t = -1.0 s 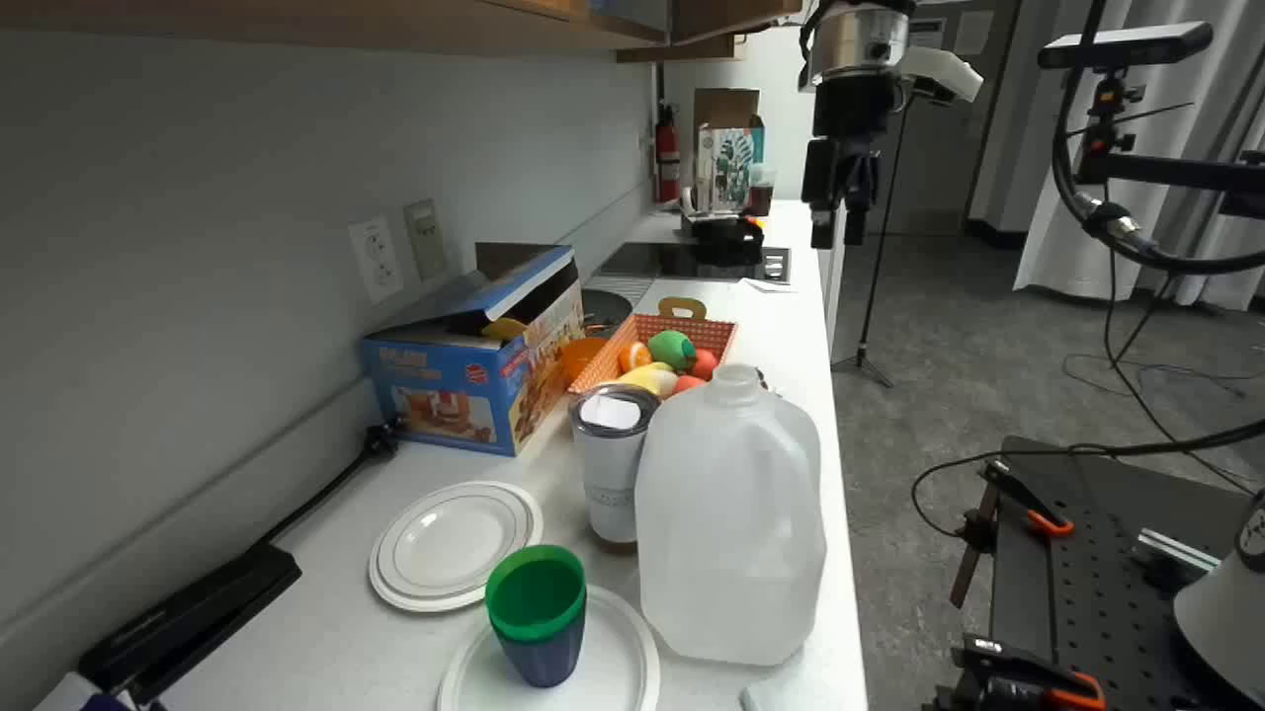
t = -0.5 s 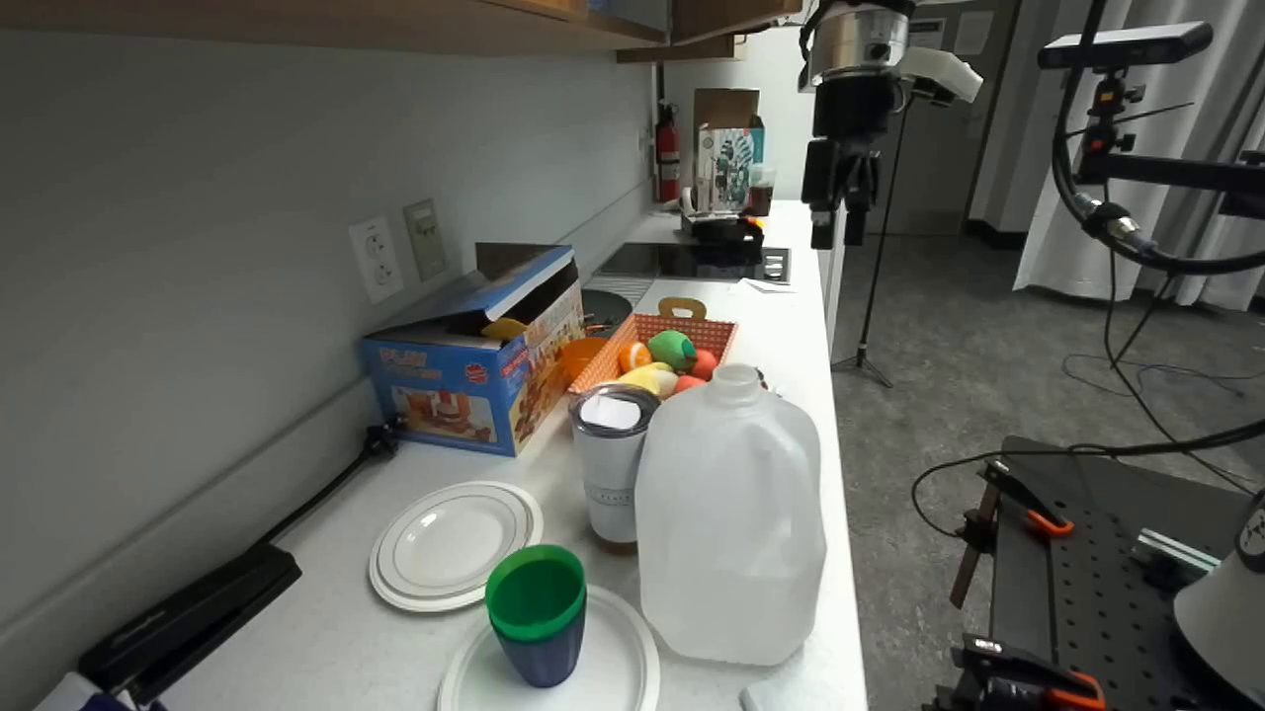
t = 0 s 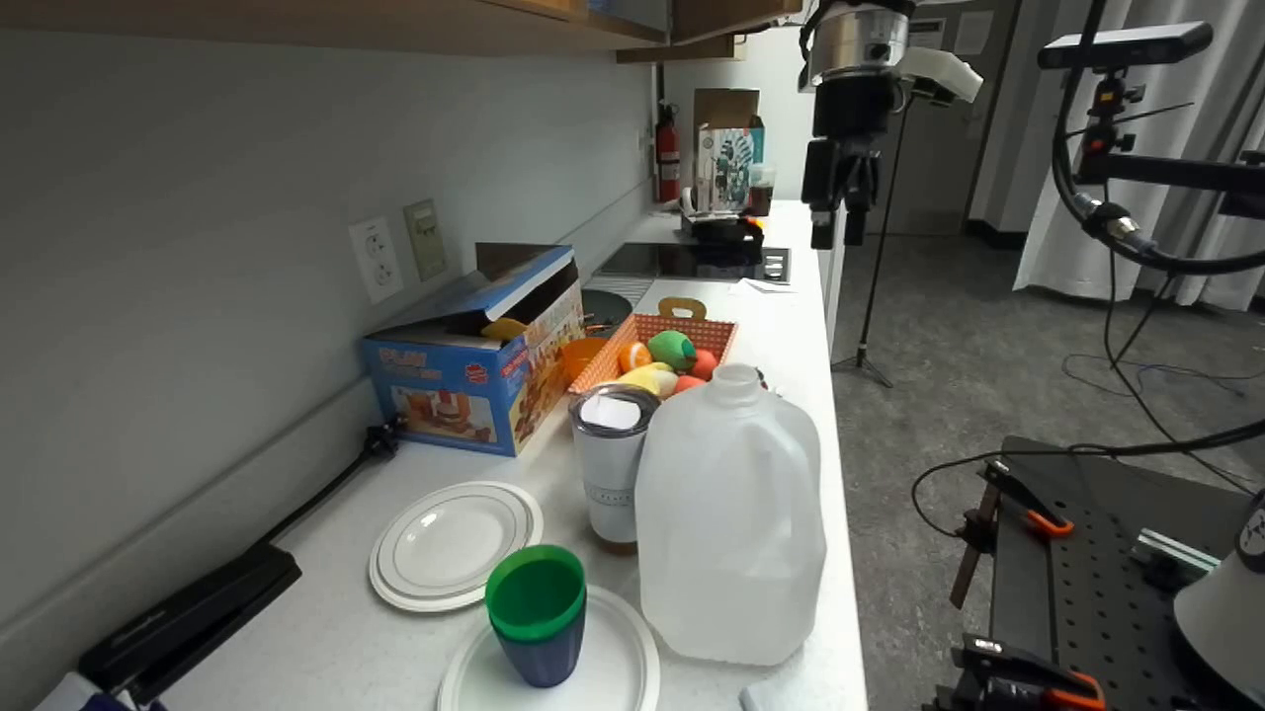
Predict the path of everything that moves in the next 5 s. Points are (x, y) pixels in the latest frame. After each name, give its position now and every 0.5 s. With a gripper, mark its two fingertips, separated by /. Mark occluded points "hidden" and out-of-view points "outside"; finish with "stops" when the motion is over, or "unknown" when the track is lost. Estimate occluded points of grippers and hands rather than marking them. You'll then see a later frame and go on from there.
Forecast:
black robot gripper: (822, 247)/(854, 243) (830, 247)/(859, 241) (892, 196)/(920, 192) (957, 141)/(983, 139) outside outside outside outside outside outside outside

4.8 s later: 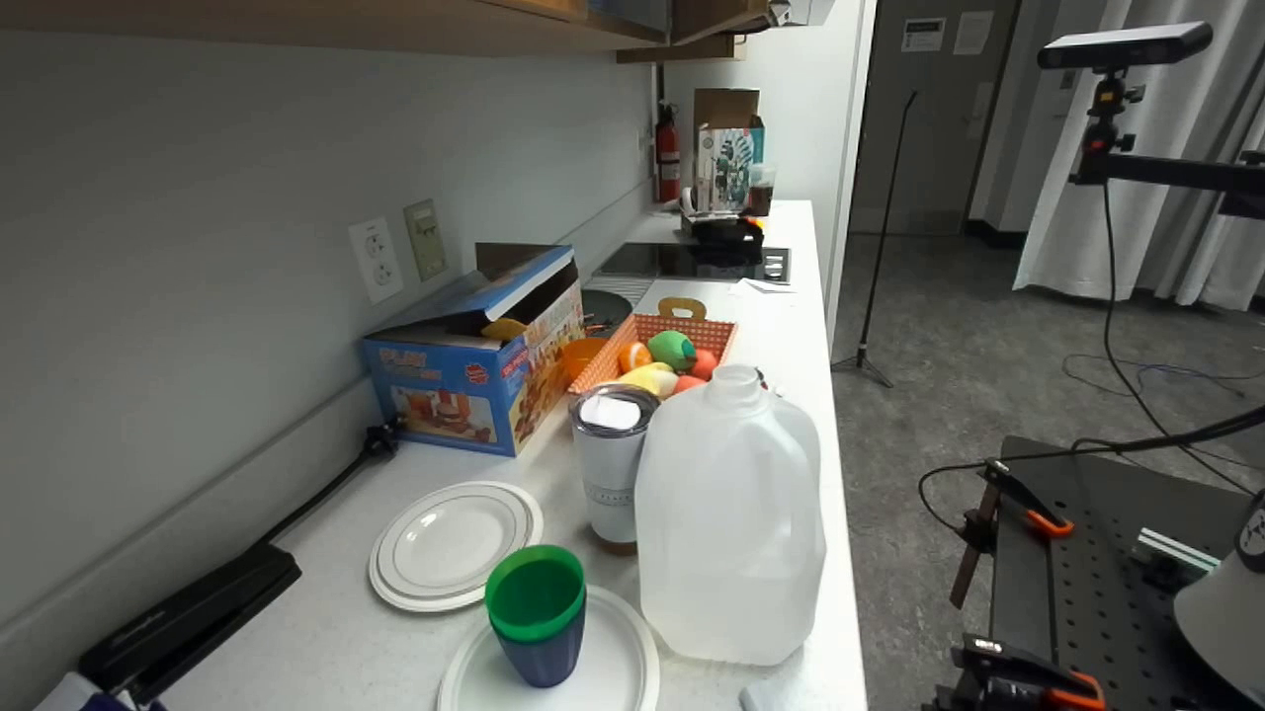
wooden cabinet door: (715, 14) (685, 16) (642, 16) stops

